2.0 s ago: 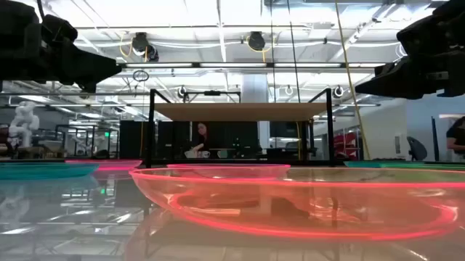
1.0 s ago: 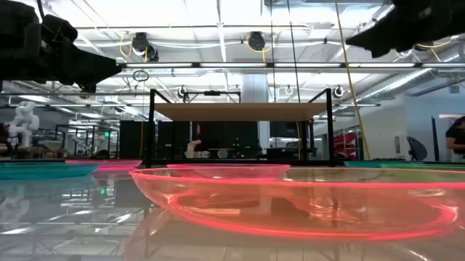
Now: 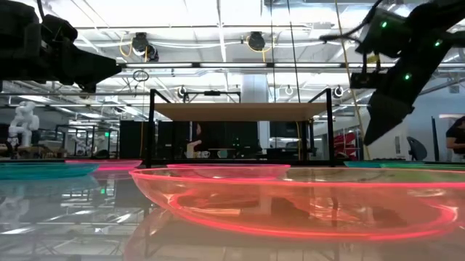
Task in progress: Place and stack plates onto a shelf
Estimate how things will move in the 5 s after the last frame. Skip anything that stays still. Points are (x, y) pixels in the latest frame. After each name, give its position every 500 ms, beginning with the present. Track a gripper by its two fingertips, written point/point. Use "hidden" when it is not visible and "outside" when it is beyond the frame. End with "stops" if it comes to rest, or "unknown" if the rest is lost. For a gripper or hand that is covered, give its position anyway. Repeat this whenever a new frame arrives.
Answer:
translucent teal plate: (382, 166) (382, 166) (382, 166) (381, 164) (379, 158) (377, 146) (364, 116) (336, 98) (302, 96) (278, 97) (279, 101)
robot's right gripper: (366, 143)/(368, 141) (379, 170)/(381, 164) (384, 174)/(387, 167) (382, 171)/(383, 170) (368, 154)/(368, 154) (364, 134)/(364, 134) (349, 100)/(349, 100) (319, 49)/(319, 49) (278, 69)/(278, 69) (269, 95)/(269, 95) (270, 99)/(271, 98)

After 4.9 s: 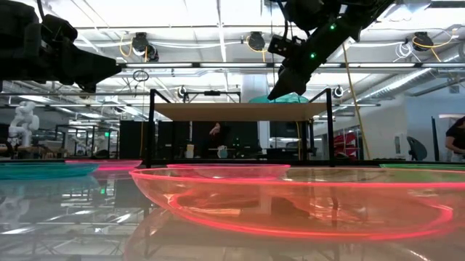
robot's left gripper: (121, 69)/(115, 63) (121, 69)/(115, 63) (121, 56)/(115, 50) (114, 24)/(107, 15) (113, 21)/(105, 9) (113, 7)/outside (140, 23)/(134, 15) (86, 96)/(75, 93) (38, 146)/(23, 149) (18, 160)/outside (18, 166)/outside
robot's right gripper: (270, 98)/(270, 98) (271, 78)/(273, 75) (291, 22)/(292, 24) (309, 19)/(308, 23) (315, 12)/(314, 17) (315, 13)/(314, 17) (315, 14)/(314, 19) stops

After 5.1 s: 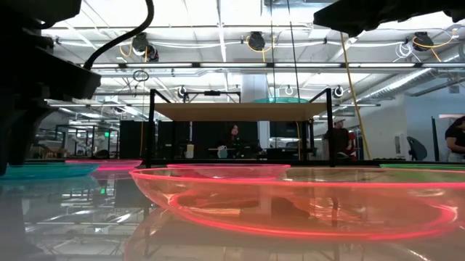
translucent teal plate: (38, 170) (41, 167) (72, 136) (157, 69) (215, 56) (263, 51) (273, 79) (280, 102) stops
robot's left gripper: (17, 166)/outside outside (40, 114)/(40, 114) (142, 40)/(142, 40) (227, 53)/(227, 53) (250, 53)/(250, 53) (258, 83)/(258, 83) (263, 77)/(261, 83) (231, 1)/(235, 2) outside (188, 13)/(190, 6)
robot's right gripper: (316, 17)/(314, 21) (316, 17)/(314, 22) (316, 17)/(314, 22) (316, 17)/(314, 21) (316, 17)/(314, 21) (316, 15)/(314, 20) (320, 8)/(318, 12) (320, 10)/(318, 14) (323, 27)/(321, 32) (320, 20)/(316, 27) outside

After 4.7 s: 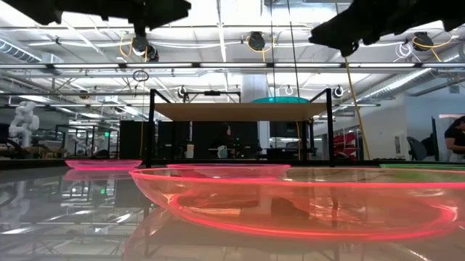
robot's right gripper: (312, 31)/(309, 38) (314, 22)/(306, 34) (423, 52)/(401, 73) outside outside outside outside outside outside outside outside

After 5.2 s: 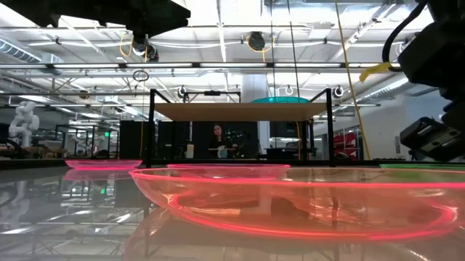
translucent orange plate: hidden hidden hidden hidden hidden hidden (310, 58) (281, 47) (280, 86) (280, 92) (280, 98)
robot's right gripper: outside outside outside outside outside outside (324, 51)/(324, 51) (306, 45)/(306, 45) (300, 85)/(300, 85) (297, 79)/(302, 82) (308, 35)/(309, 43)

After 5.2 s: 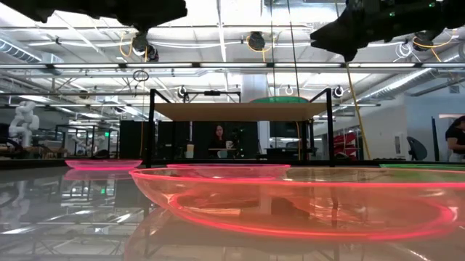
translucent pink plate: (229, 173) (229, 173) (229, 173) (229, 173) (233, 144) (246, 87) (260, 66) (270, 75) (278, 85) (280, 100) (280, 100)
robot's left gripper: (187, 11)/(185, 5) (206, 77)/(193, 80) (194, 158)/(176, 171) (197, 171)/(187, 180) (201, 148)/(201, 149) (224, 65)/(223, 65) (248, 71)/(248, 71) (265, 71)/(265, 71) (269, 78)/(269, 80) (246, 32)/(249, 35) outside
robot's right gripper: (311, 37)/(311, 45) (316, 25)/(313, 33) (316, 25)/(314, 32) (316, 25)/(314, 33) (316, 26)/(314, 33) outside outside outside outside outside/(319, 3) outside/(319, 12)

